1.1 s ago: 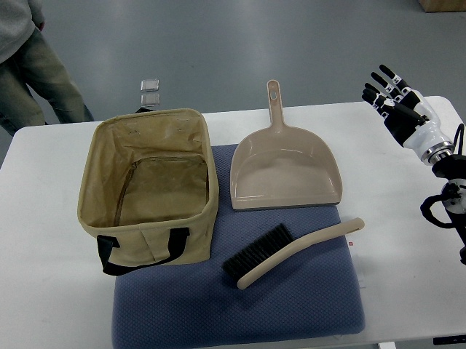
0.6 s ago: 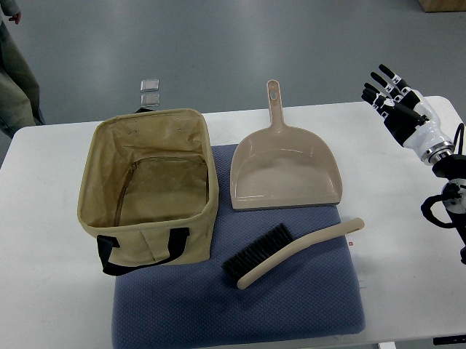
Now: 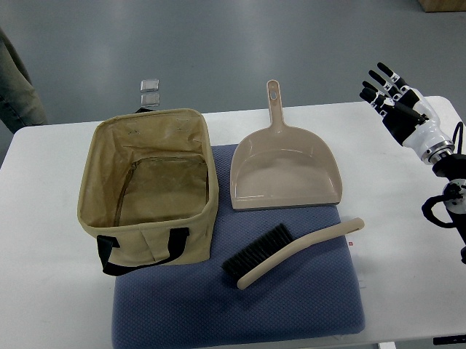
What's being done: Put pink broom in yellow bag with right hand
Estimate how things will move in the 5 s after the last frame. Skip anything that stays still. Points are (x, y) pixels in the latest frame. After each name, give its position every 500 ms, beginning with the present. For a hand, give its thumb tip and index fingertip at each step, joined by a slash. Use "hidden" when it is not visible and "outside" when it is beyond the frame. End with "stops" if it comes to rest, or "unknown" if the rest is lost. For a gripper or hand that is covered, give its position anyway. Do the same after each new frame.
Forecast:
pink broom with black bristles: (282, 252) (282, 252) (282, 252) (282, 252) (282, 252) (282, 252) (282, 252) (282, 252) (289, 240) (306, 194) (288, 151)
white and black robot hand: (361, 94)/(379, 64) (365, 90)/(384, 60) (358, 90)/(376, 59) (358, 90)/(376, 60) (358, 110)/(365, 70) (338, 189)/(311, 133) (334, 238)/(298, 200) (323, 248)/(293, 222) (326, 230)/(306, 213) (344, 179)/(332, 169) (328, 132)/(314, 122)

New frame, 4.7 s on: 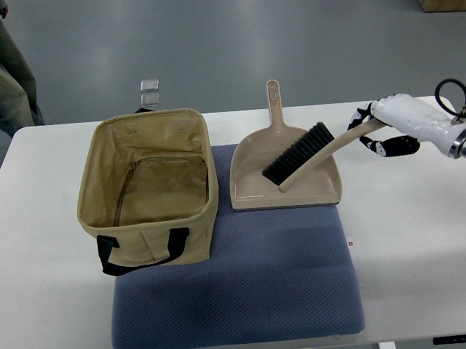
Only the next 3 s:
pink broom with black bristles: (319, 152) (267, 150) (215, 148) (173, 150) (173, 166) stops
white and black robot hand: (360, 138)/(349, 129) (307, 127)/(291, 117) (253, 117)/(234, 105) (218, 107)/(192, 85) (255, 101)/(216, 34) (350, 66)/(371, 9) (366, 80)/(389, 57)

